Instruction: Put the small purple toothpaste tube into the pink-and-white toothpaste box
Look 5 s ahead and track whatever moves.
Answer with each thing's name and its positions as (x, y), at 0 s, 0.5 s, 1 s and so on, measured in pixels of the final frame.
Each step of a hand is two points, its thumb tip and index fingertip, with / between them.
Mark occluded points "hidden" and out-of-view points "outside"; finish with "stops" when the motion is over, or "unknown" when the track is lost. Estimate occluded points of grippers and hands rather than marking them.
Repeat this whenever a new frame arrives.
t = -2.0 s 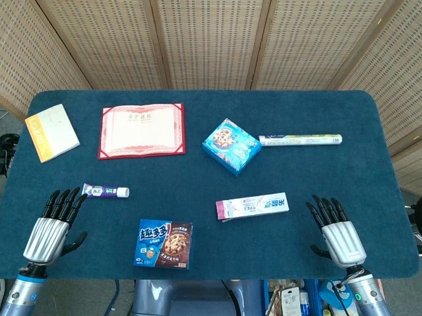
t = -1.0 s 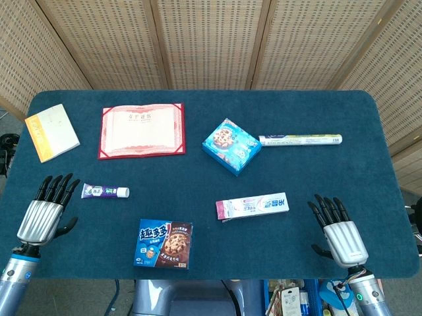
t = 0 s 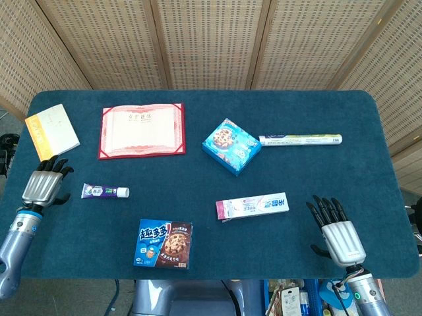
small purple toothpaste tube: (105, 192) (105, 192) (105, 192) (105, 192) (105, 192) (107, 192) (112, 185) (111, 181) (111, 180) (111, 178) (109, 177)
left robot hand: (69, 194)/(73, 170) (81, 198)/(85, 175) (88, 198)/(92, 179) (93, 199)/(96, 181) (96, 201)/(98, 184) (97, 199)/(98, 185) (101, 194)/(102, 181) (101, 190)/(101, 176) (100, 188)/(100, 174) (100, 187)/(100, 172) (98, 186)/(98, 171)
right robot hand: (311, 246)/(307, 203) (312, 246)/(308, 202) (312, 245)/(308, 202) (312, 245)/(308, 201) (312, 245)/(308, 201) (312, 244)/(308, 201) (312, 244)/(308, 201) (309, 243)/(304, 200) (289, 238)/(280, 195) (262, 232)/(247, 191) (250, 228)/(233, 190)

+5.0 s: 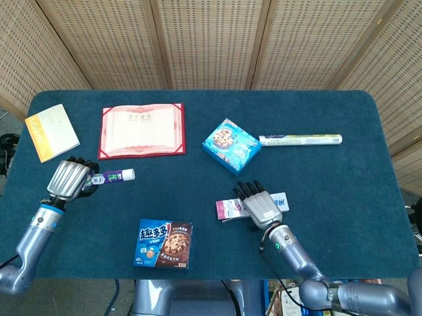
small purple toothpaste tube: (109, 177) (108, 177) (110, 178) (111, 178) (114, 178) (126, 179) (139, 181) (147, 187) (155, 191) (164, 192) (169, 194)
pink-and-white toothpaste box: (253, 206) (253, 206) (252, 209) (252, 207) (242, 199) (233, 196) (227, 196) (224, 195) (222, 196) (220, 199) (219, 199)
left robot hand: (98, 186)/(98, 171) (97, 186)/(97, 171) (99, 186)/(100, 172) (100, 186)/(100, 172) (103, 187)/(103, 172) (114, 187)/(115, 172) (125, 188)/(128, 174) (132, 193)/(137, 178) (141, 196)/(145, 182) (149, 198)/(154, 183) (153, 200)/(158, 185)
right robot hand: (250, 228)/(233, 190) (258, 224)/(246, 189) (256, 221)/(249, 196) (254, 219)/(250, 193) (243, 211)/(244, 185) (234, 209)/(235, 182) (227, 208)/(229, 181) (225, 208)/(227, 181) (224, 209)/(225, 182) (222, 211)/(223, 184) (220, 212)/(222, 185)

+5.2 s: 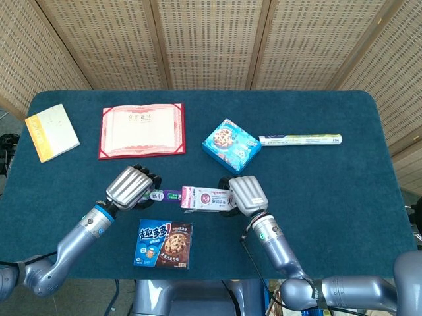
small purple toothpaste tube: (169, 196) (172, 196) (174, 196) (177, 197) (177, 197) (181, 193) (188, 177) (206, 158) (238, 149) hidden hidden
pink-and-white toothpaste box: (218, 199) (215, 201) (211, 204) (207, 201) (206, 200) (209, 196) (218, 185) (241, 175) (261, 170) (277, 167) (283, 176)
left robot hand: (154, 201)/(159, 186) (157, 201)/(162, 187) (159, 200)/(165, 185) (162, 200)/(171, 182) (164, 197)/(176, 175) (166, 191)/(182, 166) (161, 190)/(176, 163) (135, 188)/(147, 159) (111, 190)/(119, 161) (103, 192)/(109, 164) (101, 195)/(109, 167)
right robot hand: (220, 213)/(221, 185) (217, 214)/(218, 187) (213, 216)/(213, 189) (210, 214)/(210, 187) (209, 213)/(209, 186) (211, 209)/(212, 182) (219, 198)/(223, 171) (239, 188)/(247, 162) (257, 183)/(268, 159) (271, 178)/(287, 158) (278, 188)/(289, 164)

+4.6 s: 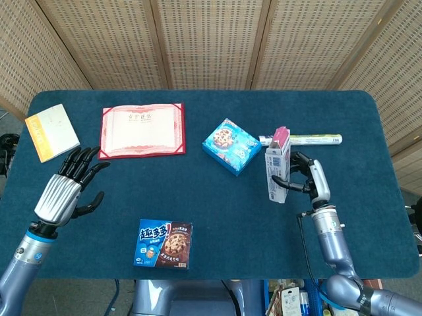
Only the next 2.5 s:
pink-and-white toothpaste box: (278, 166) (284, 178) (295, 204) (298, 219) (290, 221) (290, 221)
left robot hand: (103, 192)/(109, 164) (101, 196)/(109, 168) (98, 196)/(106, 169) (97, 201)/(105, 174) (92, 204)/(100, 176) (75, 223)/(78, 188)
right robot hand: (272, 177)/(289, 158) (280, 190)/(289, 165) (293, 216)/(297, 191) (294, 230)/(295, 203) (293, 232)/(293, 188) (302, 230)/(297, 186)

